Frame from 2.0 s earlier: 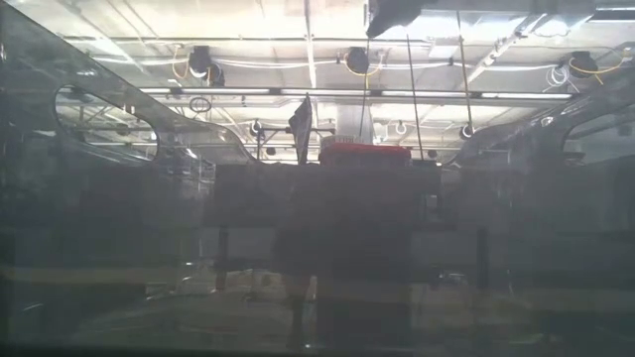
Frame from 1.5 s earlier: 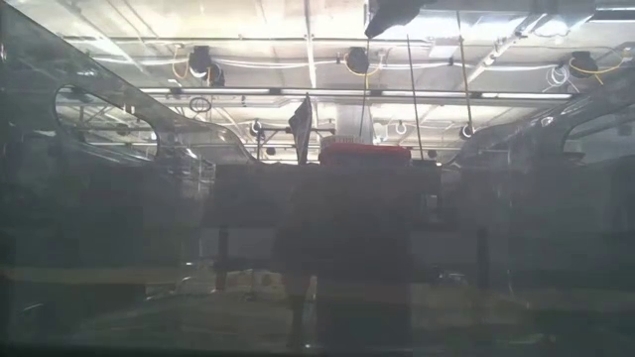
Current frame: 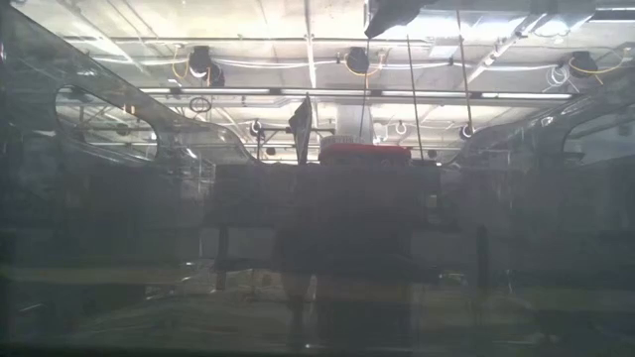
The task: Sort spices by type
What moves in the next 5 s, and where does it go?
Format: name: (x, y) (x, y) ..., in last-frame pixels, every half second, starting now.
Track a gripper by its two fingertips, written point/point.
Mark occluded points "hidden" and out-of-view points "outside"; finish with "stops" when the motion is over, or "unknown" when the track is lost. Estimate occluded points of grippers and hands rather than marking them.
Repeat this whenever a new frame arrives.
grey and white spice pouch: hidden hidden hidden (222, 52) (274, 130) (287, 170) (280, 220) (281, 230) stops
left gripper: outside outside outside (192, 8)/(201, 4) (253, 101)/(264, 99) (271, 140)/(282, 140) (268, 169)/(278, 169) (265, 171)/(275, 171) (259, 132)/(267, 133) (255, 72)/(260, 78) (256, 44)/(257, 60)
right gripper: (364, 35)/(369, 39) (365, 35)/(370, 39) (370, 41)/(375, 45) (389, 66)/(394, 71) (394, 103)/(399, 108) (388, 106)/(392, 111) (389, 107)/(393, 112) (390, 108)/(394, 113) (386, 104)/(390, 109) (367, 99)/(370, 106) (331, 102)/(332, 113)

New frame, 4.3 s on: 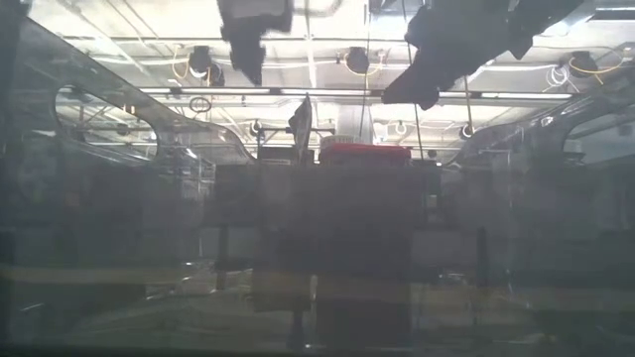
grey and white spice pouch: (282, 230) (282, 230) (282, 230) (282, 230) (291, 207) (307, 168) (322, 129) (420, 108) (478, 144) (488, 163) (489, 177)
left gripper: (254, 83)/(261, 85) (255, 55)/(258, 67) (249, 50)/(249, 63) (243, 66)/(241, 78) (241, 75)/(239, 86) stops
right gripper: (381, 97)/(385, 103) (346, 101)/(347, 110) (303, 111)/(307, 123) (282, 122)/(289, 133) (290, 117)/(298, 127) (308, 105)/(316, 112) (325, 92)/(333, 97) (418, 82)/(426, 86) (475, 109)/(484, 111) (485, 123)/(494, 125) (484, 135)/(493, 137)

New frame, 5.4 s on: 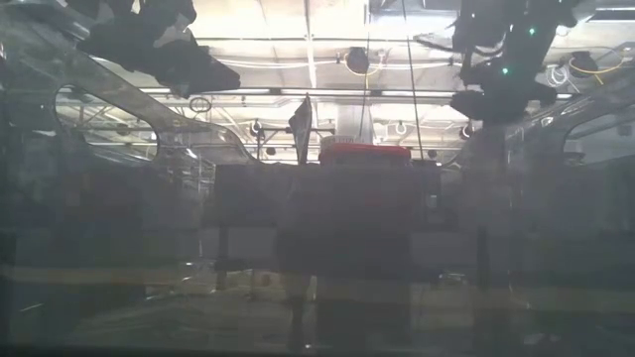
grey and white spice pouch: (490, 193) (491, 214) (491, 222) hidden hidden hidden hidden hidden hidden hidden hidden
left gripper: (239, 76)/(239, 87) (239, 76)/(239, 87) (239, 76)/(239, 87) (239, 76)/(239, 87) (239, 77)/(239, 88) (239, 77)/(238, 89) (235, 78)/(235, 90) (227, 80)/(227, 92) stops
right gripper: (485, 151)/(494, 153) (487, 167)/(496, 169) (487, 175)/(496, 177) (480, 186)/(491, 188) (469, 178)/(482, 179) (451, 153)/(466, 155) (403, 101)/(415, 108) (350, 73)/(359, 87) (322, 56)/(329, 71) (313, 66)/(324, 81) (297, 64)/(311, 81)

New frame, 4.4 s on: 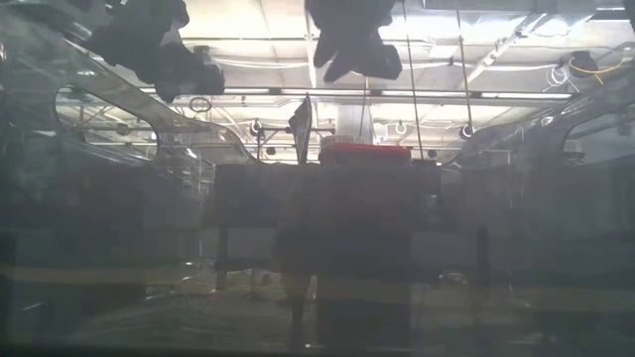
yellowish-brown spice pouch: (299, 198) (299, 198) (299, 198) (299, 199) (303, 206) (302, 159) (301, 141) (300, 160) (312, 199) (317, 218) (319, 210)
right gripper: (316, 66)/(326, 81) (301, 64)/(313, 81) (287, 69)/(302, 87) (289, 115)/(302, 131) (303, 159)/(311, 163) (303, 116)/(313, 119) (295, 99)/(305, 101) (295, 115)/(303, 117) (304, 151)/(312, 153) (308, 168)/(316, 170) (318, 167)/(327, 169)

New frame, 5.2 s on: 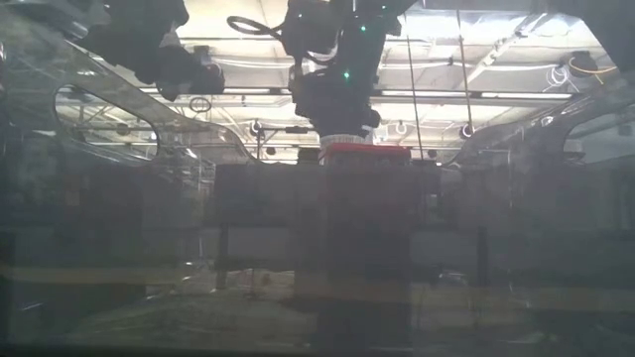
yellowish-brown spice pouch: (319, 205) (314, 192) (387, 132) (499, 121) (526, 157) (531, 183) hidden hidden hidden hidden hidden
right gripper: (323, 167)/(332, 169) (328, 157)/(337, 159) (396, 112)/(404, 114) (508, 100)/(517, 102) (534, 129)/(543, 131) (535, 151)/(544, 153) (506, 175)/(516, 177) (500, 184)/(510, 186) (497, 188)/(510, 190) (493, 181)/(510, 183) (480, 129)/(493, 131)

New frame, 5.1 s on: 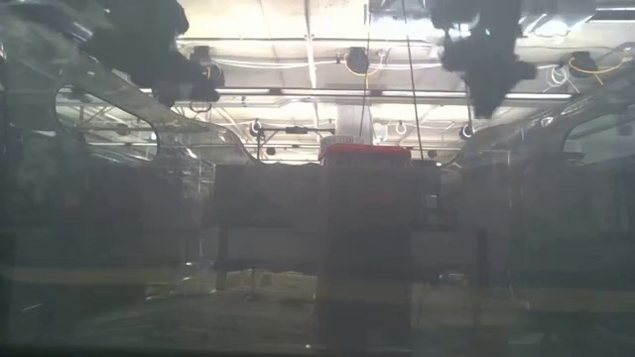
orange spice pouch: (107, 226) (107, 226) (107, 226) (107, 226) (104, 221) (100, 194) (148, 111) (275, 99) (345, 135) (340, 175) (335, 206)
left gripper: (217, 88)/(216, 100) (129, 60)/(154, 54) (75, 87)/(97, 79) (71, 134)/(89, 125) (75, 150)/(87, 145) (79, 148)/(87, 146) (134, 84)/(143, 81) (257, 77)/(267, 73) (329, 111)/(339, 108) (327, 140)/(337, 139) (325, 164)/(335, 164)
right gripper: (477, 116)/(489, 118) (395, 85)/(403, 92) (377, 120)/(383, 124) (376, 117)/(381, 121) (376, 117)/(381, 121) (376, 117)/(381, 121) (384, 113)/(389, 117) (413, 107)/(418, 110) (440, 110)/(445, 114) (443, 118)/(448, 122) (444, 125)/(449, 129)

